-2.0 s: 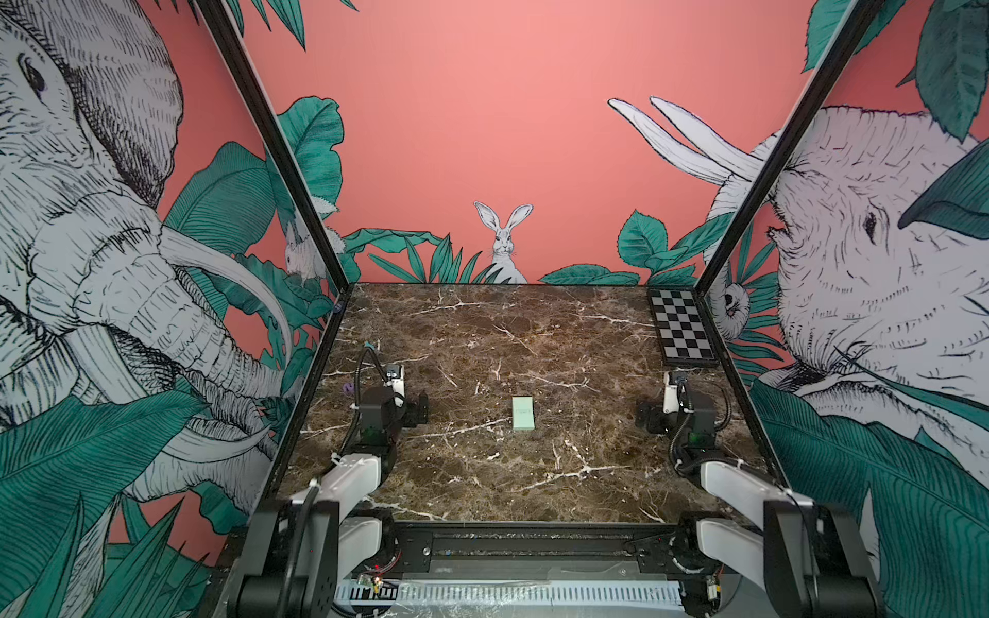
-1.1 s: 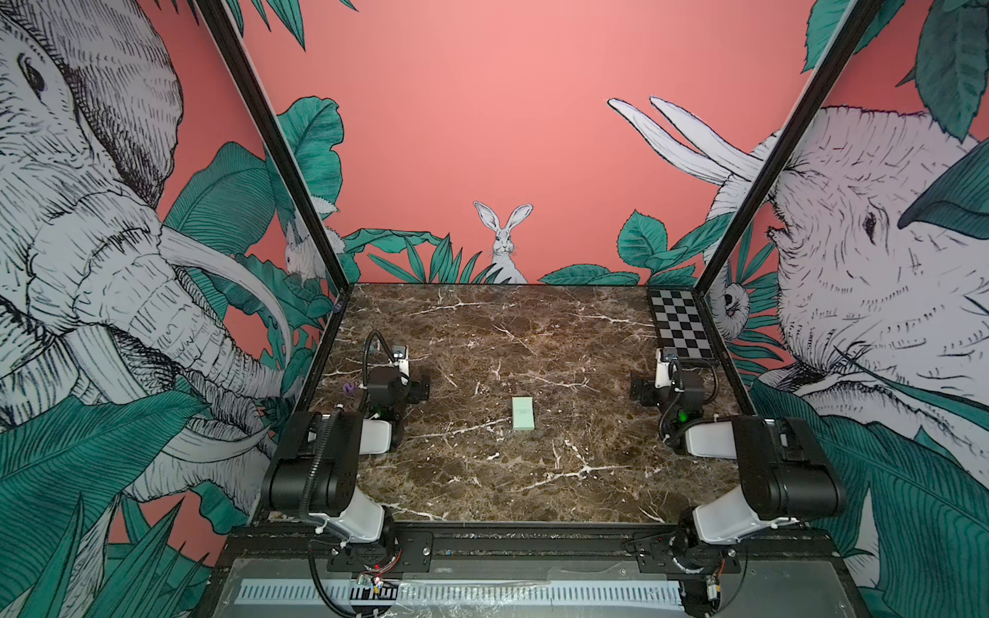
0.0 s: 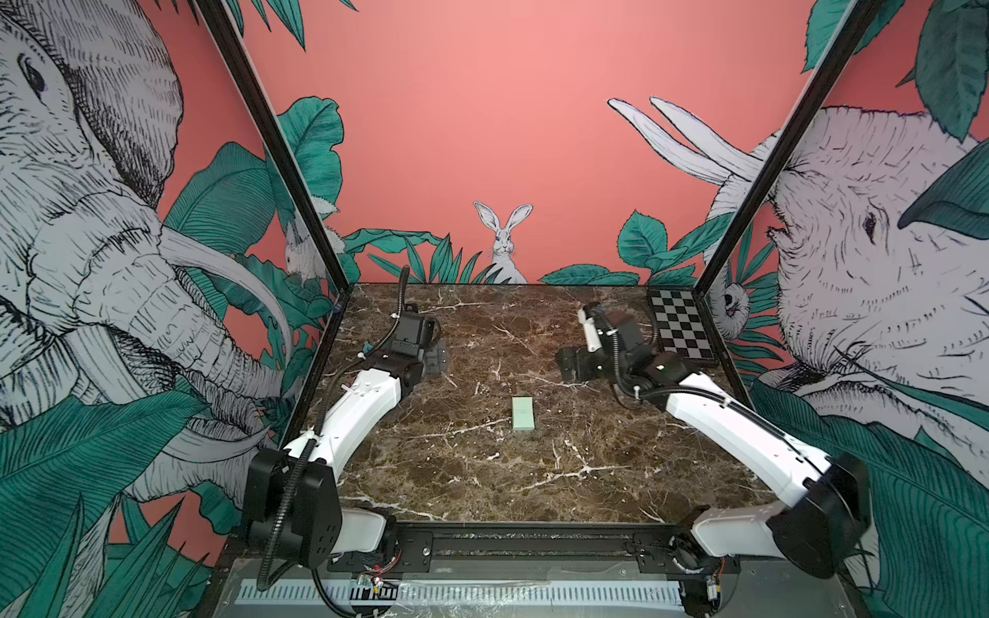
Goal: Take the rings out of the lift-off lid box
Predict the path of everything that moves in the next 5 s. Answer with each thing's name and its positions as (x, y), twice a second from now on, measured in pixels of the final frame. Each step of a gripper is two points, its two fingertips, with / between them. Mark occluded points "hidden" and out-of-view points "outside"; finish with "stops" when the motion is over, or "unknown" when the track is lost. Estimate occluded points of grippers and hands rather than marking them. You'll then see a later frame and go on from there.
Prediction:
mint green box lid: (522, 413) (522, 413) (522, 413) (522, 413) (522, 413) (524, 413) (529, 403) (552, 351) (546, 333) (542, 330) (541, 327)
tan box base with black insert: hidden hidden hidden hidden hidden hidden hidden (546, 351) (539, 332) stops
robot's left gripper: (396, 354)/(434, 350) (397, 372)/(436, 368) (400, 379)/(439, 377) (402, 380)/(440, 379) (403, 381)/(441, 380) (403, 381)/(440, 380) (415, 379)/(450, 379) (477, 357)/(491, 349) (520, 336)/(523, 331) (533, 331)/(531, 325) (534, 330)/(531, 325)
robot's right gripper: (557, 356)/(593, 350) (507, 404)/(539, 398) (508, 416)/(538, 410) (509, 412)/(535, 408) (510, 409)/(532, 405) (512, 410)/(531, 407) (517, 405)/(532, 403) (547, 344)/(559, 346) (541, 326)/(547, 329) stops

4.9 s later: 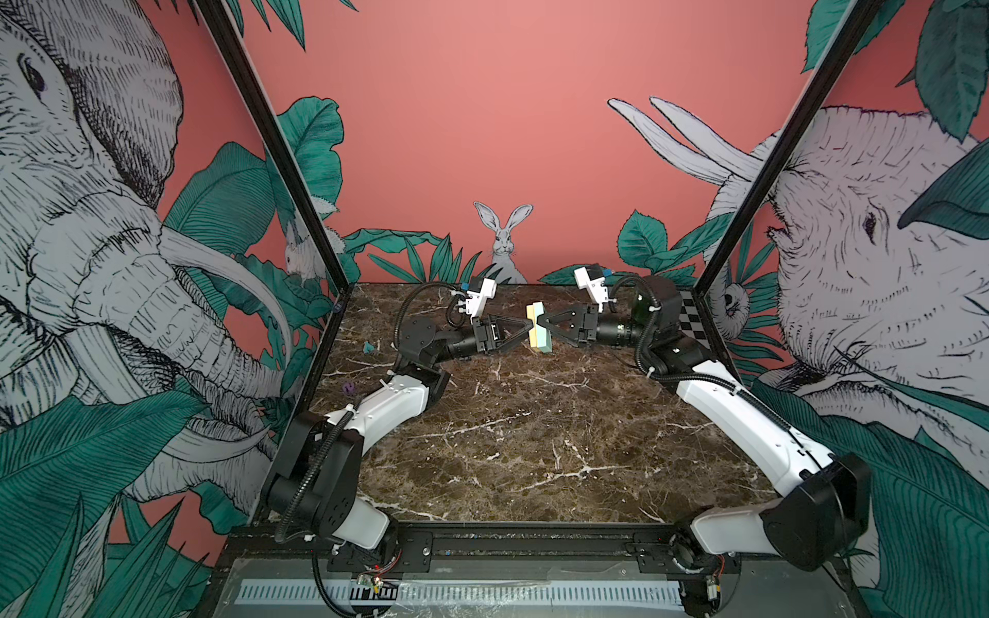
mint green box lid: (541, 328) (539, 326) (539, 325) (541, 324) (548, 323) (569, 324) (586, 380) (589, 410) (586, 417) stops
robot's right gripper: (540, 322)/(542, 326) (540, 320)/(541, 325) (539, 319)/(541, 324) (541, 320)/(541, 324) (548, 317)/(548, 322) (563, 316)/(565, 321) (580, 378)/(591, 380) (580, 406)/(593, 407) (577, 415)/(593, 415) (573, 389)/(599, 388) (542, 322)/(553, 322)

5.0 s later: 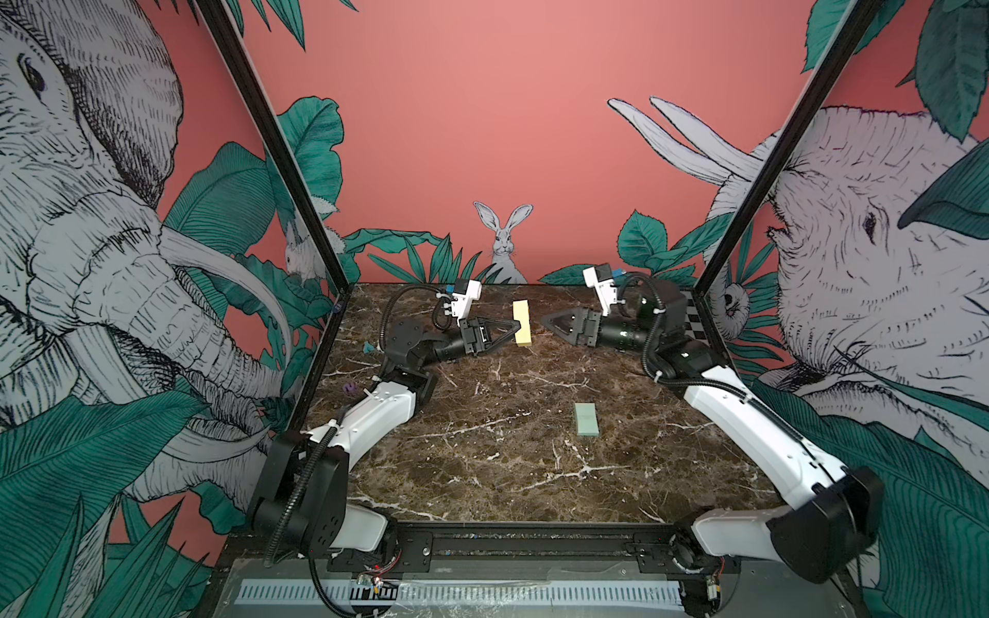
tan box base with black insert: (522, 323) (522, 324) (522, 324) (523, 325) (527, 325) (535, 376) (538, 402) (527, 413) stops
robot's left gripper: (519, 329)/(519, 326) (520, 331)/(519, 328) (520, 331)/(519, 328) (520, 332)/(519, 328) (503, 328)/(504, 322) (473, 355)/(485, 345) (468, 366)/(482, 360) (465, 372)/(480, 367) (457, 387)/(474, 382) (484, 424)/(501, 422) (505, 421)/(518, 418)
robot's right gripper: (542, 322)/(553, 322) (524, 320)/(530, 320) (519, 319)/(522, 321) (518, 318)/(520, 320) (523, 317)/(525, 319) (533, 360)/(544, 361) (529, 394)/(542, 395) (518, 404)/(532, 405) (513, 406)/(538, 408) (530, 381)/(542, 376) (522, 408)/(529, 402)

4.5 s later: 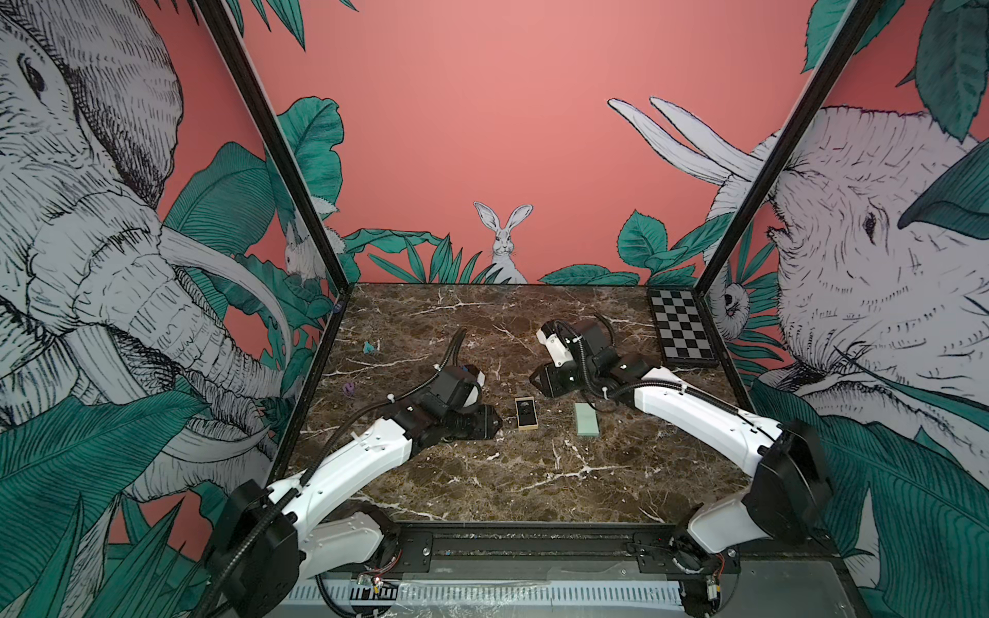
robot's left gripper: (484, 424)/(501, 422) (505, 421)/(518, 418) (509, 419)/(520, 416) (510, 419)/(519, 417) (508, 423)/(516, 422) (507, 423)/(515, 422) (507, 423)/(515, 422) (504, 421)/(511, 420) stops
robot's right gripper: (530, 381)/(542, 376) (522, 408)/(529, 402) (521, 412)/(527, 407) (520, 414)/(526, 408) (519, 413)/(525, 408) (517, 412)/(523, 407) (516, 412)/(521, 407) (515, 414)/(522, 407) (514, 419)/(520, 412) stops

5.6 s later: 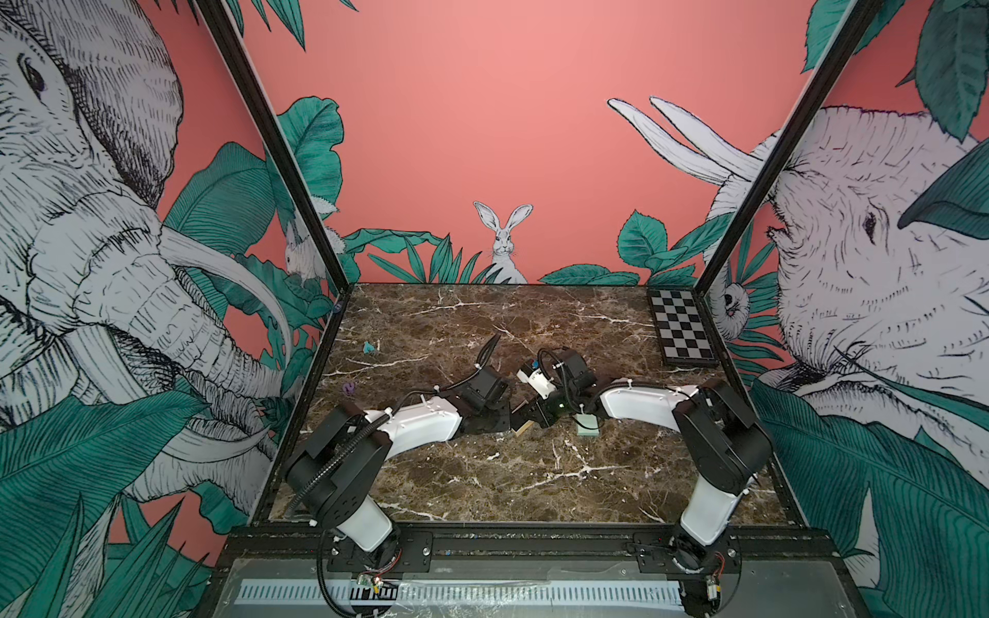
robot's right gripper: (522, 414)/(523, 413) (521, 413)/(522, 412) (524, 415)/(524, 415) (526, 416)/(527, 415) (527, 417)/(528, 416) (527, 417)/(528, 417) (527, 411)/(527, 410) (526, 406)/(527, 405) (540, 394)/(541, 394) (544, 411)/(545, 410) (543, 407)/(544, 406)

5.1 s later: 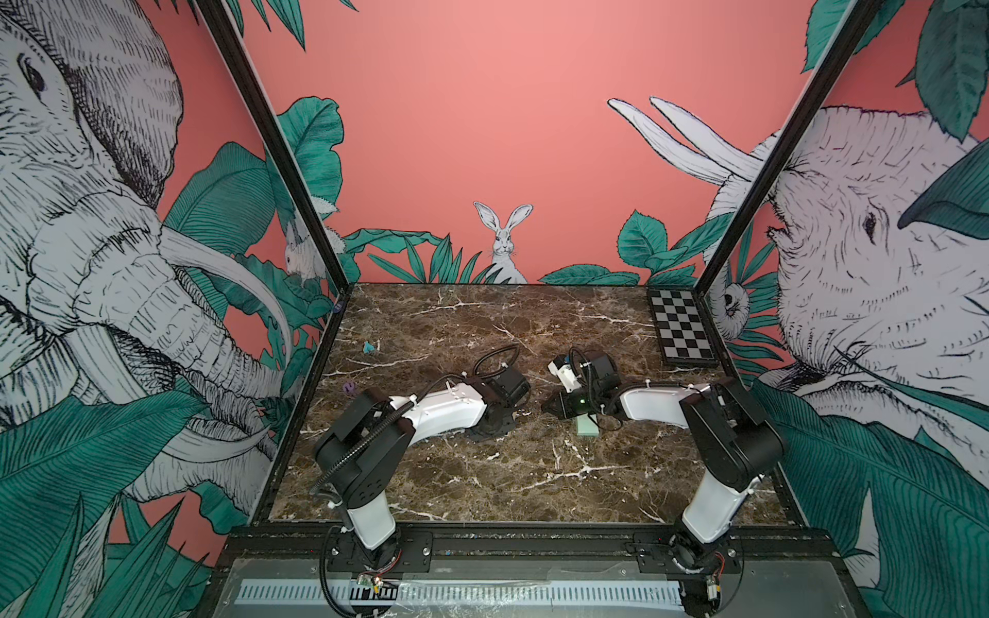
robot's left gripper: (492, 430)/(494, 429) (491, 431)/(499, 429) (486, 433)/(505, 427) (487, 423)/(509, 418) (492, 423)/(511, 419) (497, 423)/(514, 419) (494, 425)/(508, 422) (493, 425)/(505, 423) (492, 424)/(503, 422) (492, 424)/(501, 423) (487, 427)/(494, 426)
robot's right gripper: (543, 407)/(544, 406) (545, 407)/(549, 406) (545, 395)/(551, 392) (520, 394)/(526, 390) (514, 405)/(519, 400) (513, 409)/(518, 404) (513, 411)/(518, 407) (511, 414)/(517, 409) (511, 413)/(514, 409) stops

